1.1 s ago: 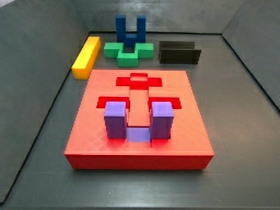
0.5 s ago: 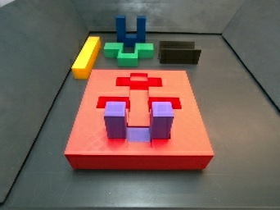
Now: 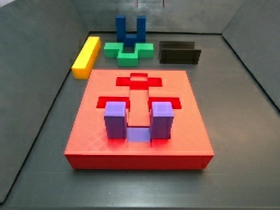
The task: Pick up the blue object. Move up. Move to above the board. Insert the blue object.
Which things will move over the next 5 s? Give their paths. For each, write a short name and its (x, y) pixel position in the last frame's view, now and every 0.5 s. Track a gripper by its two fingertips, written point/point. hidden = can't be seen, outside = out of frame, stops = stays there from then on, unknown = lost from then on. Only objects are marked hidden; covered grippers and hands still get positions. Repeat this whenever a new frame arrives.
blue U-shaped block: (131, 32) (131, 32) (131, 32) (132, 31) (133, 31) (133, 30) (131, 29) (130, 19) hidden hidden hidden
gripper: (163, 5)/(137, 5) (160, 15)/(135, 14) (157, 19)/(133, 18) (156, 26)/(132, 24) (149, 25)/(138, 25) (148, 25)/(138, 24) (147, 24)/(136, 23) (147, 17)/(136, 16) outside outside outside

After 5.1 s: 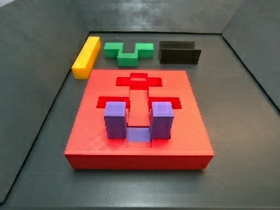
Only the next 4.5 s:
blue U-shaped block: hidden hidden hidden (131, 9) (149, 23) (149, 41) (149, 58) (144, 63) (138, 64) (137, 68)
gripper: outside outside outside outside (183, 10)/(159, 10) (182, 31)/(162, 31) (177, 48)/(158, 50) (169, 53)/(151, 53) (164, 55)/(146, 56) (163, 59)/(145, 59)

